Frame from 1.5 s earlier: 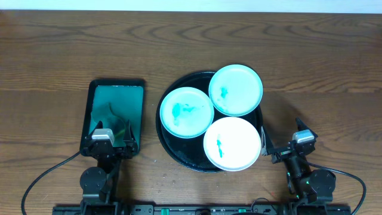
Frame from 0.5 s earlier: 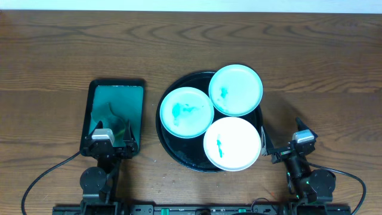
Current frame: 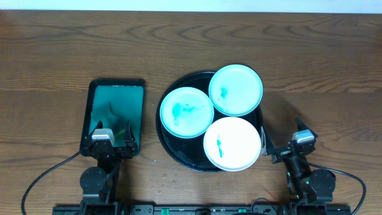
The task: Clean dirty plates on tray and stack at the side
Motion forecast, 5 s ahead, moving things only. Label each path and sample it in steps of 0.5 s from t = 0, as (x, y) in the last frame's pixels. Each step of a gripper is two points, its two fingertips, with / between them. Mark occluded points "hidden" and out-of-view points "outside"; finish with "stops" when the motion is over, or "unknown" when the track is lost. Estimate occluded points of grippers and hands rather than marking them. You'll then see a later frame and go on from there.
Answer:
left gripper: (100, 122)/(128, 121) (115, 121)/(132, 131) (131, 121)/(136, 141) (138, 119)/(141, 139) (140, 115)/(143, 136) (140, 113)/(144, 134) (140, 112)/(144, 133) (140, 111)/(144, 132) (140, 110)/(144, 130) (140, 109)/(143, 130) (138, 107)/(141, 128)
right gripper: (263, 127)/(297, 118) (263, 127)/(297, 118) (263, 127)/(297, 118) (263, 127)/(297, 118) (256, 130)/(289, 117) (251, 125)/(277, 108) (224, 111)/(238, 99) (207, 108)/(211, 96) (201, 109)/(205, 98) (202, 112)/(205, 104) (202, 116)/(206, 109)

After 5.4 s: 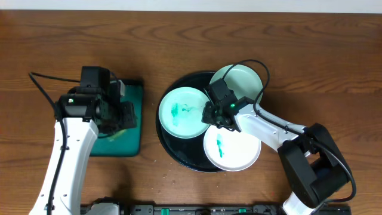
green and yellow sponge: (114, 128) (114, 128) (114, 128) (114, 128) (114, 128) (114, 128) (114, 128) (118, 126) (137, 116) (157, 106) (177, 114)
left gripper: (131, 105)/(134, 125) (121, 113)/(107, 124) (119, 116)/(104, 124) (118, 115)/(103, 124) (117, 112)/(99, 122) (117, 115)/(102, 123) (117, 115)/(103, 123) (121, 114)/(109, 122) (139, 104)/(131, 115) (158, 93)/(153, 108) (176, 100)/(172, 111)

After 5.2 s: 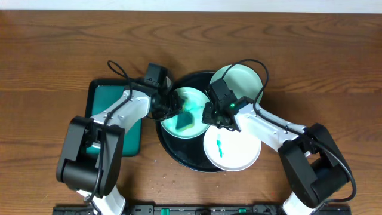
green and yellow sponge: (185, 118) (199, 119) (173, 118) (172, 117) (184, 117) (198, 120) (190, 121) (175, 120) (161, 120) (123, 118) (122, 124)
white plate: (232, 144) (232, 145) (231, 145) (229, 148) (231, 151) (233, 151) (235, 150) (236, 149) (236, 149) stops
left gripper: (183, 104)/(178, 114) (200, 107)/(194, 117) (178, 111)/(167, 115) (181, 111)/(169, 113) (191, 111)/(180, 113) (202, 114)/(192, 116) (194, 113)/(183, 116) (180, 111)/(169, 115) (166, 110)/(155, 114) (128, 108)/(116, 112) (128, 110)/(113, 115)

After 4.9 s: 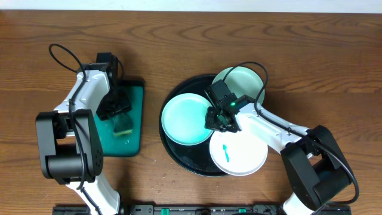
mint green plate: (188, 119) (188, 119) (189, 118) (189, 124) (198, 117) (209, 109) (210, 103) (209, 99) (207, 95) (200, 105) (245, 78)
left gripper: (128, 112)/(114, 116) (128, 99)/(111, 109) (124, 91)/(129, 109) (127, 91)/(133, 110) stops
right gripper: (206, 121)/(209, 116) (206, 121)/(209, 116) (211, 122)/(215, 117) (217, 128)/(221, 124) (224, 121)/(228, 118) (233, 113)/(236, 109) (224, 105)/(227, 103) (219, 97)/(218, 99) (214, 89)/(208, 96) (204, 96)/(198, 101) (267, 91)/(271, 88)

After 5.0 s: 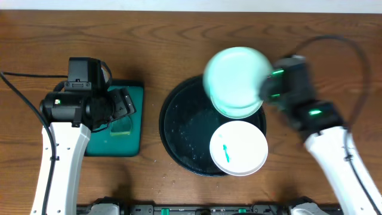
mint green plate: (238, 78) (312, 91) (325, 106) stops
mint green plate: (238, 92) (238, 92) (238, 92) (238, 92) (237, 92) (236, 93) (233, 92) (225, 91) (204, 99) (204, 102) (204, 105)
left gripper: (127, 91)/(134, 111) (127, 91)/(134, 111) (127, 91)/(134, 111) (127, 92)/(134, 112) (127, 92)/(134, 113) (127, 92)/(134, 113) (127, 93)/(134, 113) (127, 93)/(134, 113) (127, 94)/(132, 114) (129, 103)/(122, 116) (130, 112)/(114, 117)
right gripper: (261, 91)/(264, 87) (329, 103)/(332, 102) (341, 108)/(346, 113) (319, 90)/(327, 99) (266, 85)/(274, 90) (250, 85)/(257, 90) (253, 88)/(257, 91) (247, 91)/(251, 94) (228, 98)/(231, 100) (227, 100)/(230, 102) (225, 102)/(228, 105)

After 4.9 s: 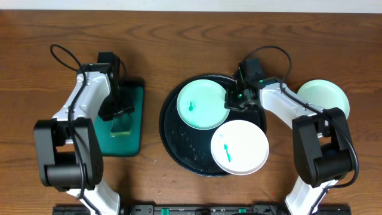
green and yellow sponge: (121, 124) (121, 124) (122, 118) (159, 116) (188, 114) (193, 113) (207, 113) (186, 118) (175, 117) (187, 117) (196, 119)
mint green plate: (204, 105) (204, 105) (204, 105) (202, 105) (199, 107) (196, 109) (196, 109) (191, 113) (188, 112) (189, 113) (191, 114)
left gripper: (131, 112)/(113, 117) (127, 114)/(116, 118) (128, 109)/(117, 113) (165, 108)/(154, 112) (193, 106)/(182, 111) (197, 104)/(187, 110) (211, 105)/(200, 111) (188, 109)/(178, 114) (179, 108)/(169, 111) (192, 109)/(181, 110) (201, 111)/(190, 113)
right gripper: (225, 102)/(228, 105) (225, 102)/(228, 105) (225, 102)/(228, 105) (223, 103)/(226, 105) (220, 105)/(223, 107) (217, 106)/(220, 109) (217, 106)/(220, 109) (213, 109)/(216, 111) stops

